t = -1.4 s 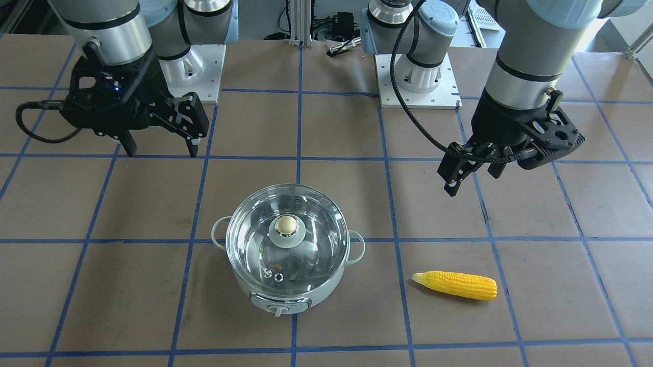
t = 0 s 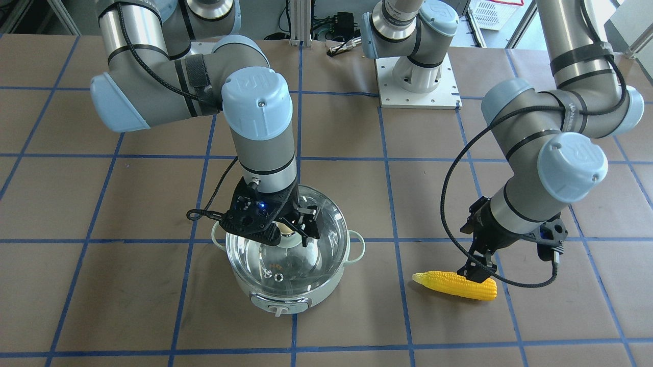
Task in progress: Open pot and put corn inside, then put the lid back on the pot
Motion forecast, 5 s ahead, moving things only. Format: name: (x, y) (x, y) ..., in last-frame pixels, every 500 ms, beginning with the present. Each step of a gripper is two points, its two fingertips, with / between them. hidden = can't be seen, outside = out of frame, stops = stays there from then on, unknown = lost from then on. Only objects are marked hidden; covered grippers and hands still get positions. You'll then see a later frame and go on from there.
glass pot lid: (287, 236) (288, 236) (288, 237) (288, 236) (278, 231) (223, 213) (157, 200) (78, 192) (66, 192) (59, 192) (61, 191)
yellow corn cob: (456, 284) (456, 284) (456, 284) (456, 284) (457, 284) (461, 283) (454, 272) (434, 248) (360, 236) (306, 229) (297, 232)
robot's left gripper: (464, 234)/(462, 273) (459, 249)/(458, 288) (464, 258)/(464, 295) (462, 263)/(462, 300) (460, 272)/(461, 305) (459, 281)/(460, 296) (468, 268)/(470, 283) (437, 246)/(438, 261) (367, 229)/(365, 244) (301, 229)/(297, 242) (290, 232)/(285, 245)
robot's right gripper: (305, 242)/(262, 229) (305, 244)/(266, 231) (303, 242)/(276, 233) (300, 238)/(279, 231) (295, 227)/(273, 222) (259, 212)/(235, 207) (156, 189)/(129, 188) (89, 185)/(60, 185) (68, 186)/(40, 187) stops

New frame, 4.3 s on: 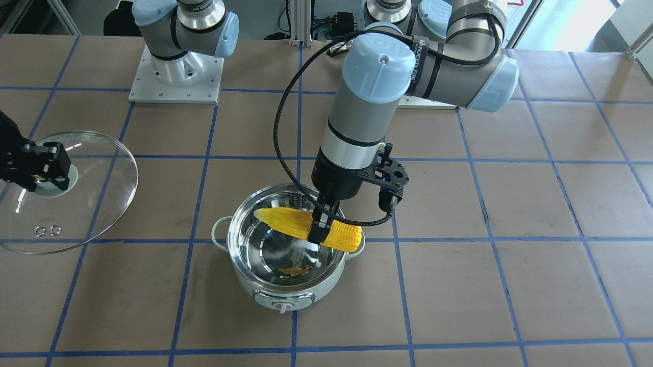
glass pot lid: (58, 192) (60, 191) (62, 191) (68, 191) (82, 193) (105, 196) (167, 207) (229, 219) (276, 228) (283, 232) (286, 233)
yellow corn cob: (309, 228) (300, 231) (291, 234) (288, 237) (293, 237) stops
robot's left gripper: (318, 228)/(314, 242) (290, 231)/(285, 245) (291, 233)/(286, 246) (293, 237)/(288, 252) (296, 223)/(282, 258) (318, 217)/(288, 243) (434, 223)/(398, 241) (490, 208)/(445, 220) (495, 187)/(447, 197) (493, 160)/(445, 170) (460, 163)/(413, 167)
robot's right gripper: (67, 186)/(38, 187) (67, 186)/(39, 187) (70, 184)/(41, 185) (73, 184)/(45, 185) (79, 185)/(51, 186) (108, 187)/(80, 187) (168, 202)/(142, 200) (245, 215)/(221, 211) (286, 226)/(264, 220) (291, 235)/(270, 228) (291, 236)/(271, 229)

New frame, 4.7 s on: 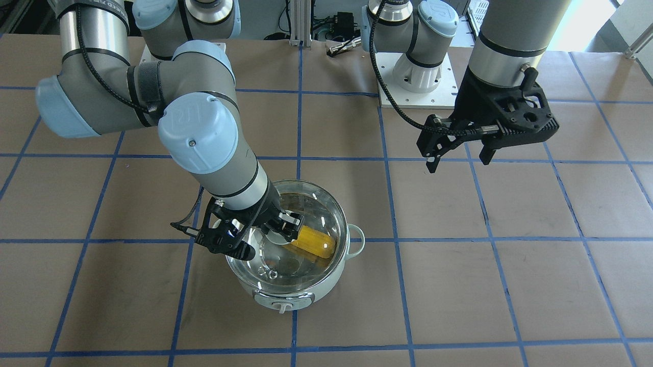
robot's left gripper: (480, 162)/(432, 170) (457, 162)/(409, 166) (456, 162)/(408, 163) (454, 163)/(406, 163) (451, 164)/(404, 165) stops
robot's right gripper: (291, 236)/(270, 229) (291, 236)/(271, 229) (290, 235)/(270, 227) (291, 234)/(271, 226) (294, 233)/(275, 225) (293, 233)/(273, 225) (292, 232)/(272, 225) (297, 233)/(269, 223) (298, 229)/(258, 218) (238, 185)/(188, 181) (188, 132)/(132, 132)

